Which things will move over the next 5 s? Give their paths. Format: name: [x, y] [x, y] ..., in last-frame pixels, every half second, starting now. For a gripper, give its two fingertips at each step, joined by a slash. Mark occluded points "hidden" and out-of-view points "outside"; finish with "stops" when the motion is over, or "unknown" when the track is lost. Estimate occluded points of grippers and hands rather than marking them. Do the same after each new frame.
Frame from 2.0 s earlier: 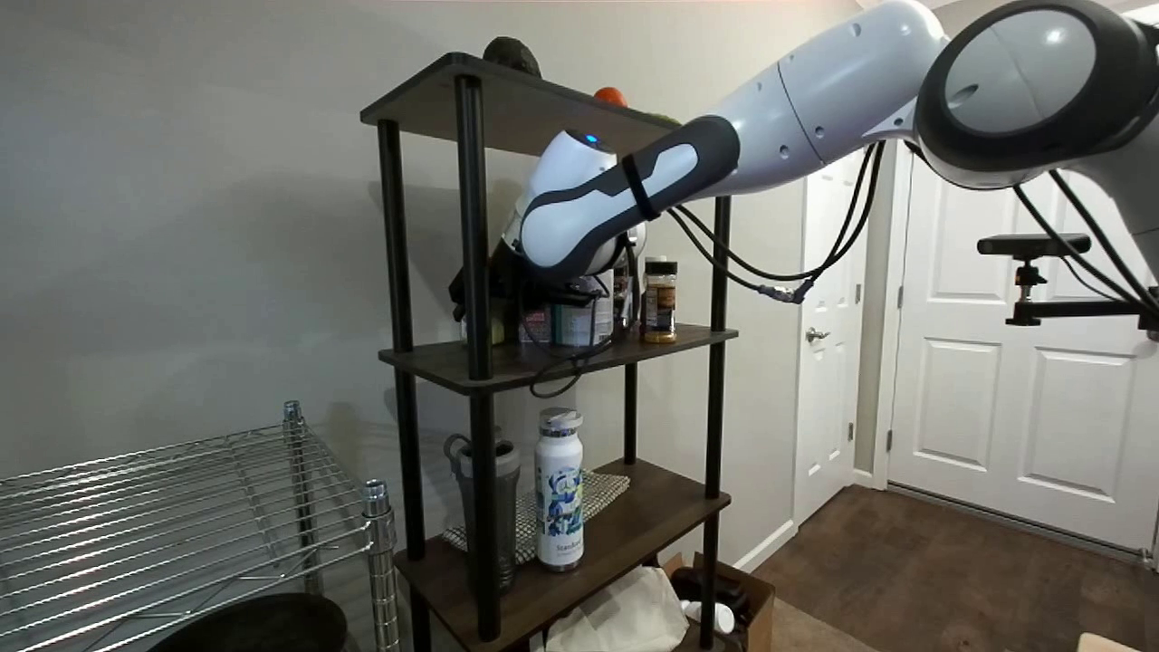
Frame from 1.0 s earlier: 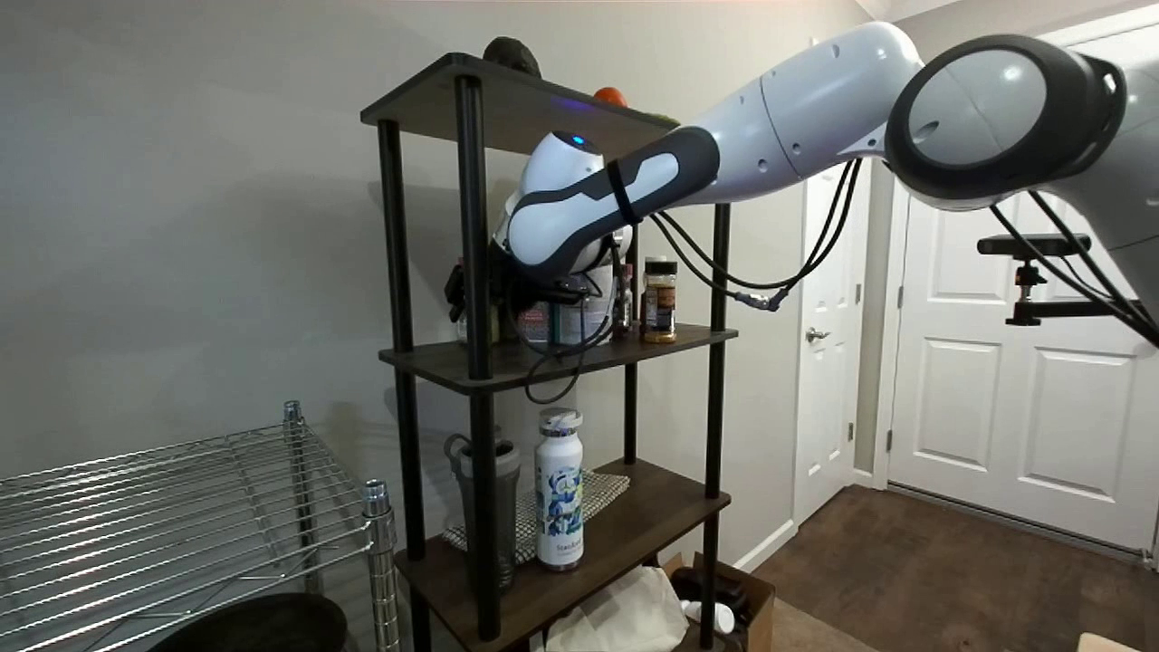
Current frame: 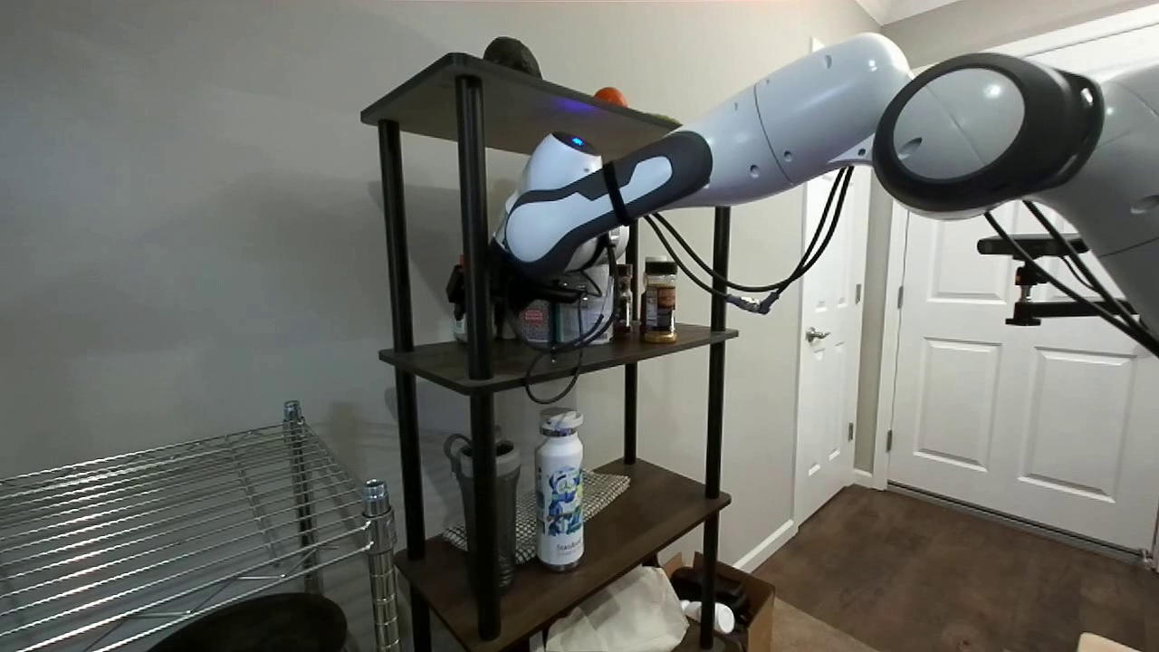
spice bottle with red cap: [476, 301] [477, 302] [478, 303] [486, 304] [497, 306] [511, 306] [524, 302] [534, 296] [544, 294] [554, 293] [564, 293]
gripper: [491, 322]/[459, 318] [491, 322]/[460, 319] [490, 325]/[458, 322] [501, 328]/[468, 326] [513, 330]/[479, 328] [526, 330]/[493, 328] [541, 327]/[509, 325] [549, 321]/[517, 319] [560, 319]/[528, 317] [572, 320]/[541, 319] [580, 320]/[549, 319]

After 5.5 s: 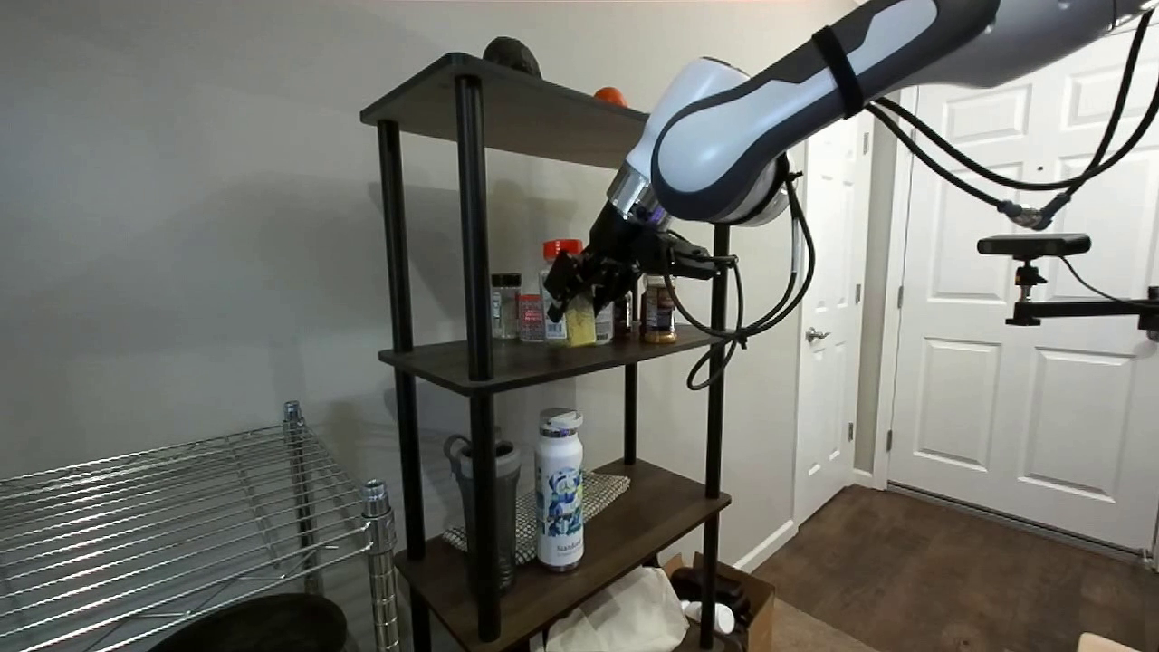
spice bottle with red cap: [567, 293] [565, 293] [564, 293] [563, 293] [563, 293] [566, 297] [569, 303] [589, 303] [625, 296] [653, 254] [670, 199]
gripper: [584, 321]/[553, 320] [584, 322]/[553, 321] [581, 322]/[550, 321] [580, 322]/[549, 321] [580, 322]/[549, 321] [580, 322]/[549, 321] [582, 331]/[551, 330] [603, 331]/[574, 330] [640, 323]/[614, 324] [664, 295]/[640, 293] [678, 238]/[655, 230]

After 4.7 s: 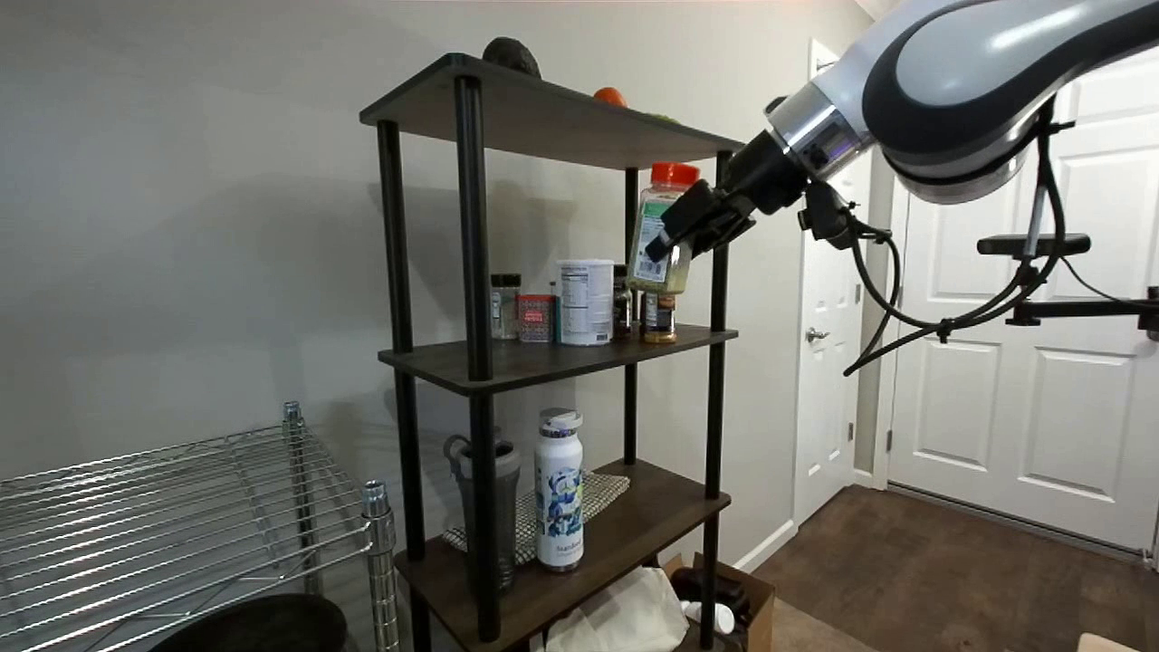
spice bottle with red cap: [665, 228] [675, 173] [686, 118] [683, 78] [669, 54] [651, 39] [636, 29] [635, 30] [634, 24] [633, 0] [618, 0]
gripper: [672, 264]/[649, 258] [680, 211]/[658, 203] [691, 155]/[668, 146] [689, 118]/[661, 112] [686, 92]/[656, 85] [659, 79]/[627, 69] [650, 71]/[619, 58] [650, 72]/[618, 59] [650, 72]/[618, 59] outside outside

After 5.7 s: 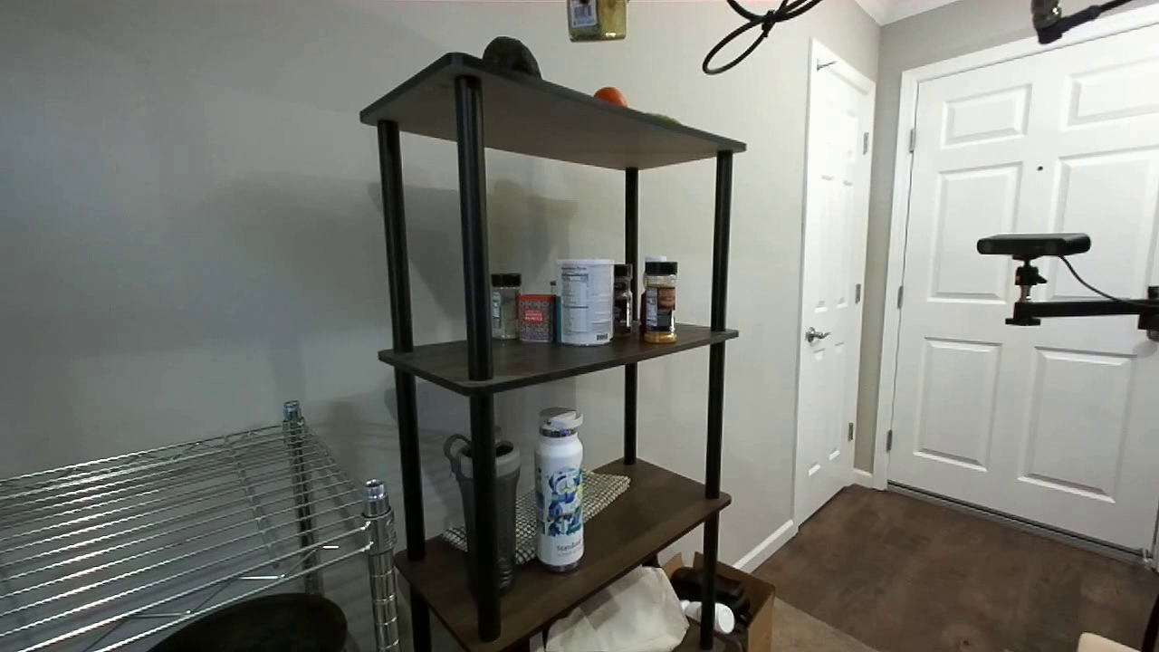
spice bottle with red cap: [598, 0] [596, 8] [585, 10] [575, 15] [571, 31] [572, 39] stops
gripper: [614, 9]/[580, 2] [613, 41]/[581, 36] [596, 36]/[560, 26] [595, 48]/[558, 38] [588, 65]/[552, 56] [593, 71]/[557, 63] [596, 76]/[561, 68] [590, 85]/[554, 78] [586, 89]/[551, 82] [587, 87]/[548, 78] [594, 82]/[543, 70]

